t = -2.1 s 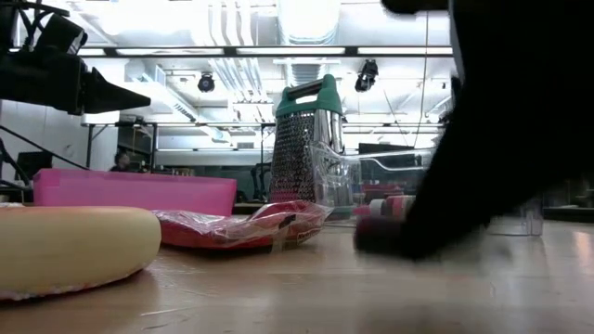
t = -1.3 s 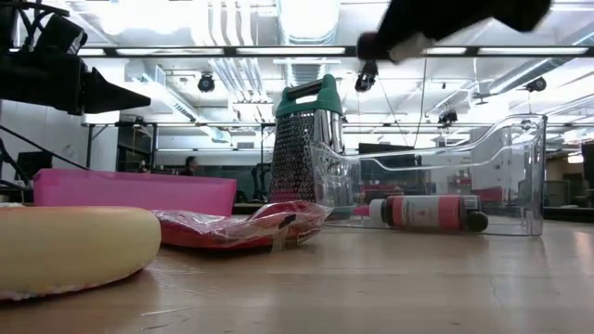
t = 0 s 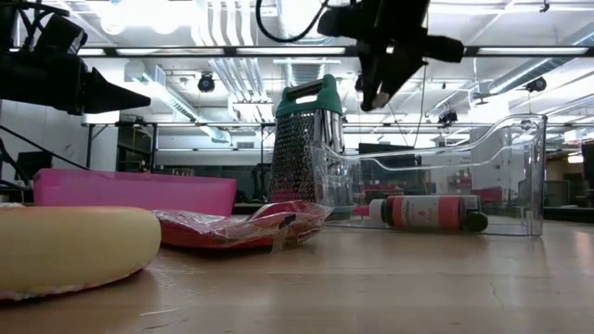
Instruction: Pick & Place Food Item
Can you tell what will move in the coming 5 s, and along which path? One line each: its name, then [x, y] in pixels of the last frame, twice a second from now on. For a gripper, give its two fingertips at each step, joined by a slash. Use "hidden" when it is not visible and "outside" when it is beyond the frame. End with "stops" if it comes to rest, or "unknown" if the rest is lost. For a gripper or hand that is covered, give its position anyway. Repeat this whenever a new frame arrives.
marker with dark cap: [376, 101] [374, 135] [372, 168] [373, 187] [377, 195] [380, 203] [381, 207] [382, 210] [384, 214] stops
black and white marker: [475, 221] [475, 221] [475, 221] [475, 221] [475, 220] [475, 220] [476, 220] [477, 219] [492, 220] stops
robot's right gripper: [366, 105]/[375, 106] [368, 136]/[377, 136] [366, 168]/[374, 169] [359, 201]/[365, 201] [368, 215]/[374, 216] [371, 220]/[377, 221] [371, 220]/[377, 221] [369, 219]/[380, 221] [367, 218]/[380, 220] [363, 199]/[377, 203] [346, 109]/[357, 118]

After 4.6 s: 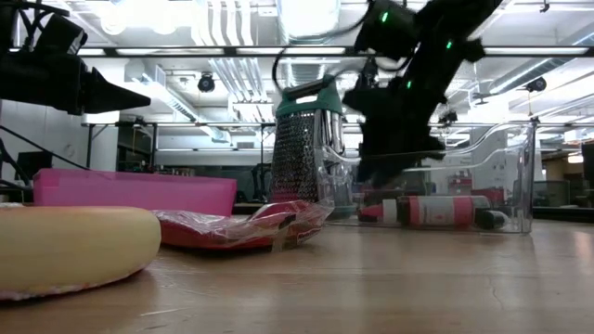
robot's left gripper: [152, 102]/[152, 102] [152, 102]/[152, 102] [152, 102]/[152, 102] [152, 102]/[152, 102] [152, 102]/[152, 102] [152, 102]/[152, 102] [152, 102]/[152, 102] [152, 102]/[152, 102] [152, 100]/[152, 100] [149, 92]/[148, 91] [148, 64]/[147, 64]
robot's right gripper: [359, 184]/[373, 189] [341, 85]/[350, 96] [343, 1]/[346, 20] outside outside outside/[347, 1] [357, 43]/[335, 40] [354, 9]/[335, 15] outside outside outside

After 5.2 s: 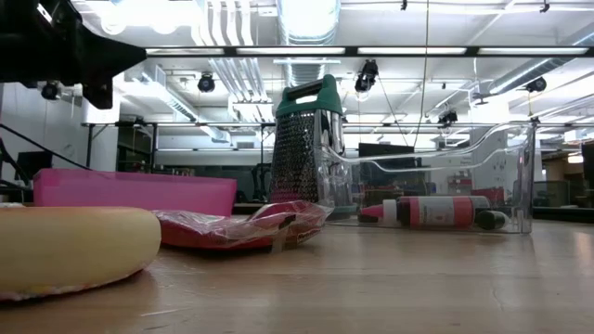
red food packet: [237, 228] [237, 228] [237, 228] [237, 228] [237, 228] [237, 228] [237, 228] [237, 228] [239, 224] [241, 221] [238, 211]
robot's left gripper: [147, 54]/[147, 54] [130, 26]/[130, 26] [190, 39]/[190, 38] [246, 74]/[246, 73] [246, 124]/[246, 124] [244, 125]/[250, 113] [227, 139]/[240, 114] [207, 191]/[226, 173] [189, 224]/[210, 213] [192, 231]/[208, 224] [205, 226]/[206, 225]

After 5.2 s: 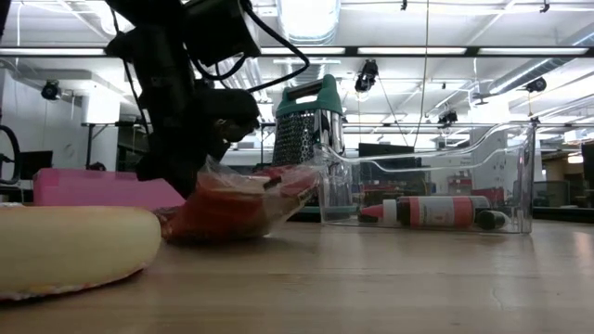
red food packet: [236, 203] [245, 212] [251, 196] [251, 143] [227, 112] [190, 111] [155, 138] [131, 171] [122, 197] [121, 207] [122, 210]
robot's left gripper: [215, 219]/[215, 219] [220, 214]/[220, 214] [245, 160]/[245, 160] [245, 94]/[245, 94] [218, 70]/[218, 70] [181, 73]/[181, 73] [155, 102]/[155, 102] [128, 136]/[128, 136] [109, 176]/[109, 176] [88, 194]/[88, 194] [91, 198]/[91, 198]

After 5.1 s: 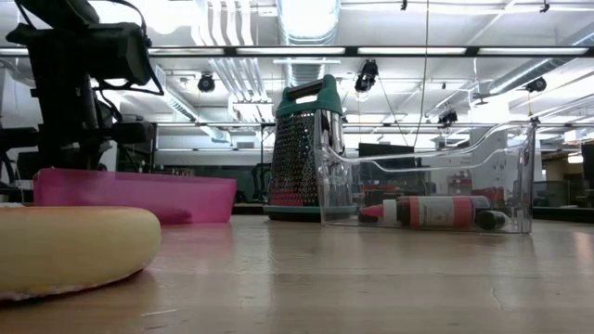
red food packet: [122, 211] [125, 211] [127, 211] [129, 211] [135, 211] stops
robot's left gripper: [91, 199]/[91, 199] [93, 201]/[93, 201] [86, 202]/[110, 199] [84, 202]/[113, 199] [116, 168]/[140, 163] [161, 120]/[180, 112] [137, 125]/[159, 115] [75, 117]/[107, 105] outside/[37, 110] outside/[3, 144] outside

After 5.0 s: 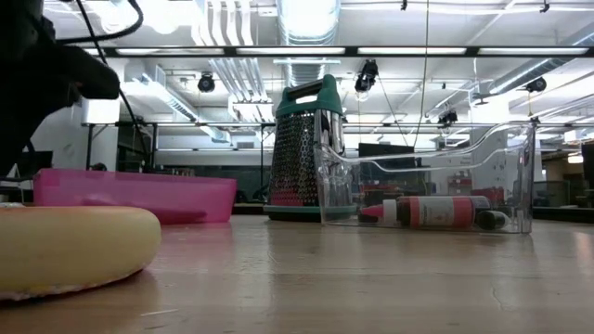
toy donut: [0, 223] hidden hidden [0, 217] [0, 171] [35, 102] [15, 42] hidden hidden hidden hidden
robot's left gripper: outside outside/[2, 213] outside outside outside [40, 97]/[50, 91] outside outside outside outside outside

